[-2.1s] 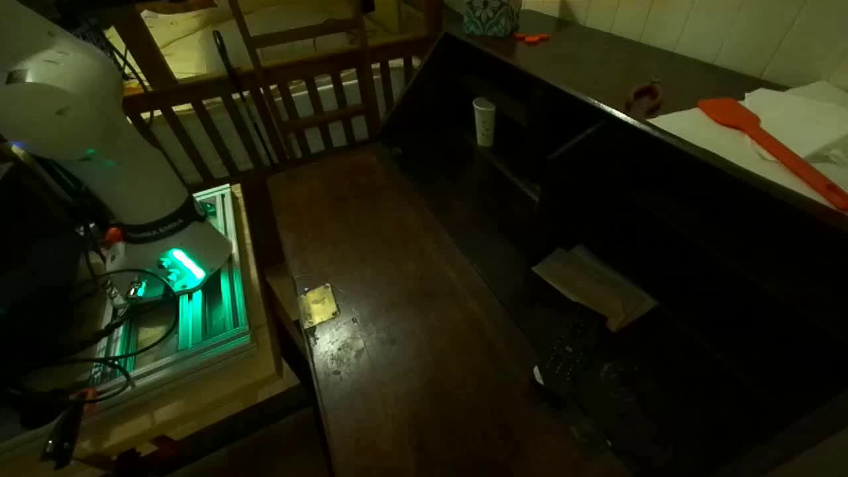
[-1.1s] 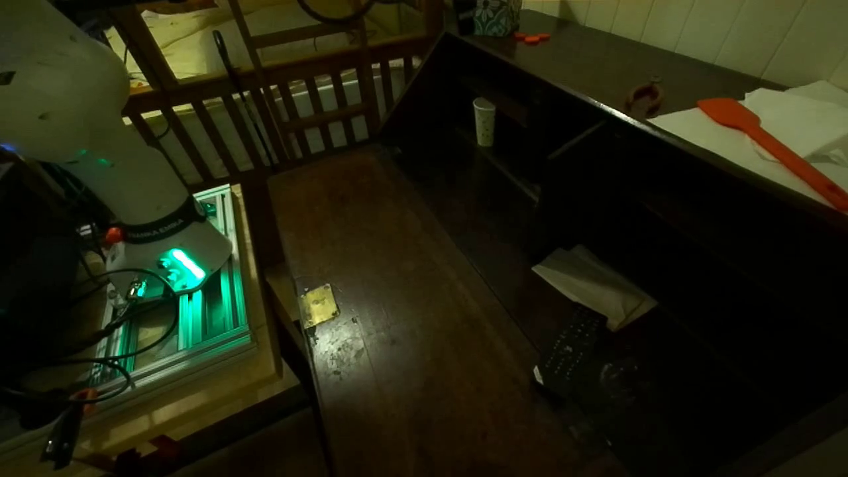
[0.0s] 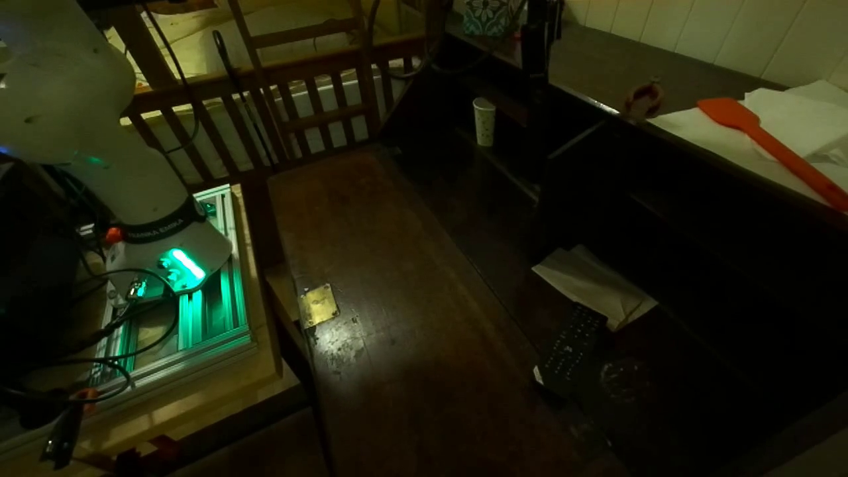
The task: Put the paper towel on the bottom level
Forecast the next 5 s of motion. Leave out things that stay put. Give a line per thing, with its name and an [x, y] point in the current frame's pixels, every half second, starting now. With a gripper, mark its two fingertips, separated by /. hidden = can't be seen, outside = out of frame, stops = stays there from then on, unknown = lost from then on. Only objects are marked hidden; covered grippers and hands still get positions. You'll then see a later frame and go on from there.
gripper: [542, 86]/[555, 43] [596, 105]/[630, 56] [652, 127]/[692, 85] [669, 143]/[697, 117] [684, 140]/[693, 132] [692, 136]/[695, 134] [684, 140]/[686, 138] [682, 138]/[697, 124] [661, 152]/[700, 122] [659, 169]/[705, 133] [654, 174]/[699, 141]

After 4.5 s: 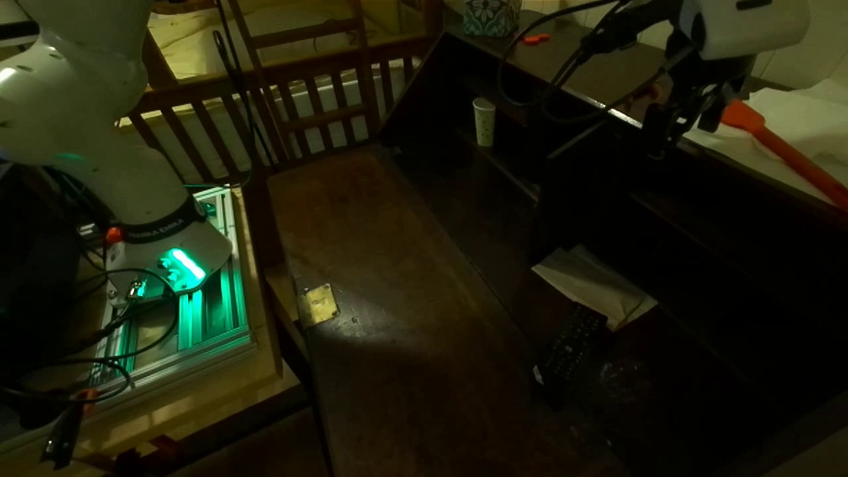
flat white paper towel: [798, 142] [790, 144] [783, 146] stops
red spatula: [784, 150] [779, 153] [773, 157] [770, 156] stops
crumpled white tissue: [807, 123] [800, 124] [793, 124] stops
gripper: [659, 167]/[705, 132] [656, 174]/[700, 140] [647, 173]/[691, 142] [675, 153]/[721, 112] [649, 155]/[694, 106] [628, 167]/[670, 117] [644, 165]/[680, 114] [661, 148]/[694, 98] [660, 143]/[689, 100] [668, 124]/[690, 89] [664, 123]/[670, 114]

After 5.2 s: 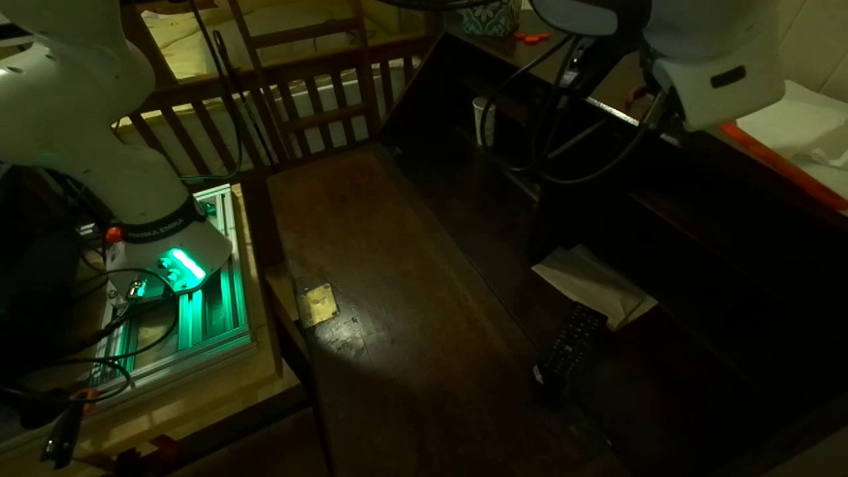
flat white paper towel: [776, 147] [757, 173] [752, 170] [756, 152] [753, 125] [751, 83] [751, 43] [741, 26] [720, 15] [637, 7] [515, 48]
red spatula: [765, 155] [713, 142] [699, 130] [705, 119] hidden [727, 126] [721, 125] [713, 125] stops
crumpled white tissue: [787, 126] [758, 146] [752, 144] [757, 131] [764, 126] stops
gripper: [665, 112]/[666, 112] [686, 69]/[686, 68] [699, 40]/[699, 39] [701, 39]/[701, 38] outside outside outside outside outside outside outside

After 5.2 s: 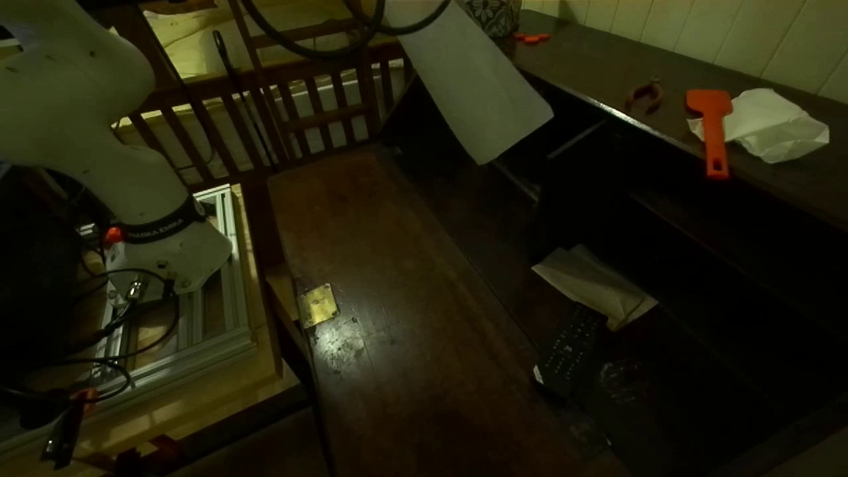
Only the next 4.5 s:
flat white paper towel: [466, 74] [431, 72] [404, 90] [418, 115] [415, 142] [423, 175] [437, 178] [445, 177] [447, 192] [447, 191]
gripper: outside outside [344, 37]/[344, 37] [358, 87]/[357, 86] [355, 134]/[355, 134] [375, 188]/[375, 187] [382, 188]/[381, 187] [404, 196]/[403, 195] [414, 216]/[399, 203] [426, 142]/[388, 120]

